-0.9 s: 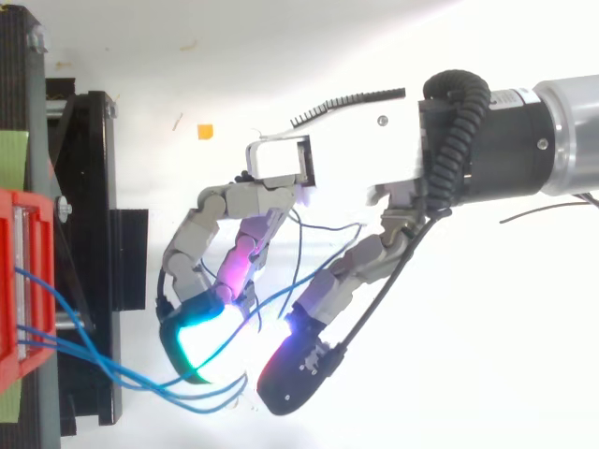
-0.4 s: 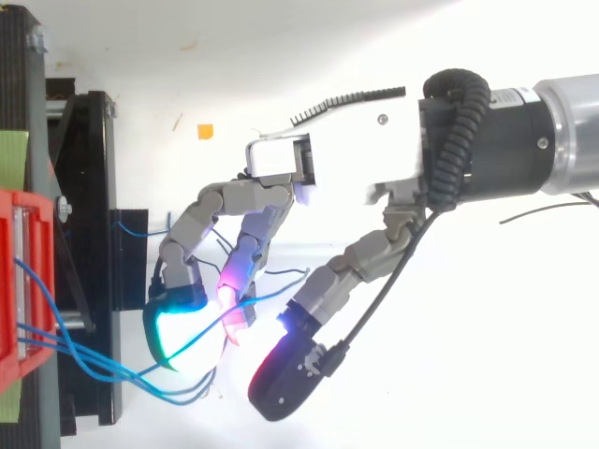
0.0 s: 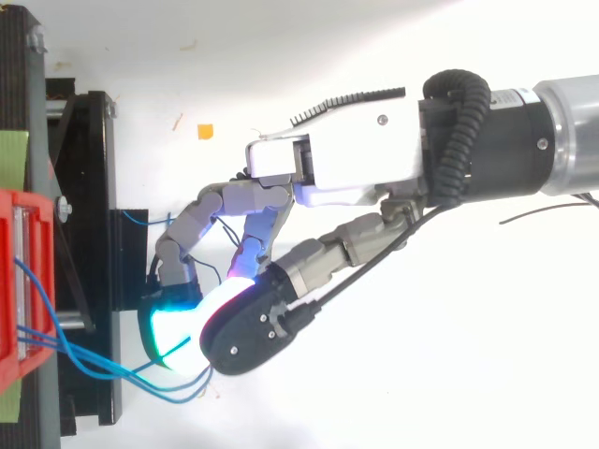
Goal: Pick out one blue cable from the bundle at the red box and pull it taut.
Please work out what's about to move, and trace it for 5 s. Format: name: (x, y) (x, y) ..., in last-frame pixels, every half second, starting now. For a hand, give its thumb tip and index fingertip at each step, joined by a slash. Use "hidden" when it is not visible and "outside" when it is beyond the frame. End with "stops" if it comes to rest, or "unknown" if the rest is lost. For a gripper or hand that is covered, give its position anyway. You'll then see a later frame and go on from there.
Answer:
blue cable: (168, 354) (168, 354) (168, 353) (167, 350) (168, 349) (171, 348) (176, 350) (184, 354) (189, 342) (196, 323) (198, 318)
robot hand: (208, 357)/(176, 363) (210, 363)/(179, 363) (204, 354)/(183, 360) (200, 356)/(183, 359) (202, 365)/(185, 358) (205, 368)/(190, 358) (214, 376)/(193, 360) (221, 381)/(198, 361) (236, 366)/(213, 345) (256, 340)/(235, 322) (261, 331)/(239, 315)

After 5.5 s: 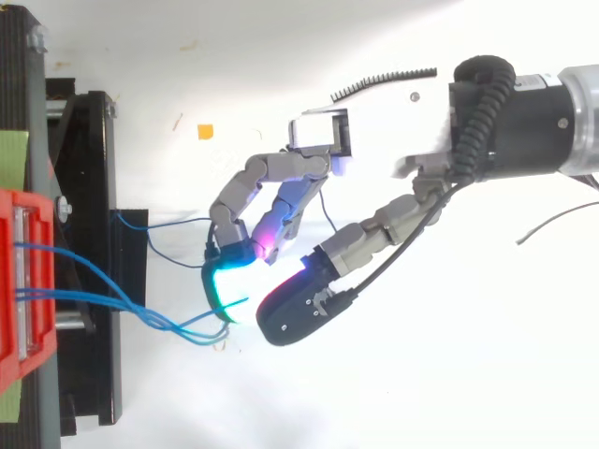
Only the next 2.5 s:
blue cable: (198, 318) (198, 326) (195, 331) stops
robot hand: (262, 329)/(239, 314) (270, 339)/(234, 328) (267, 342)/(230, 334) stops

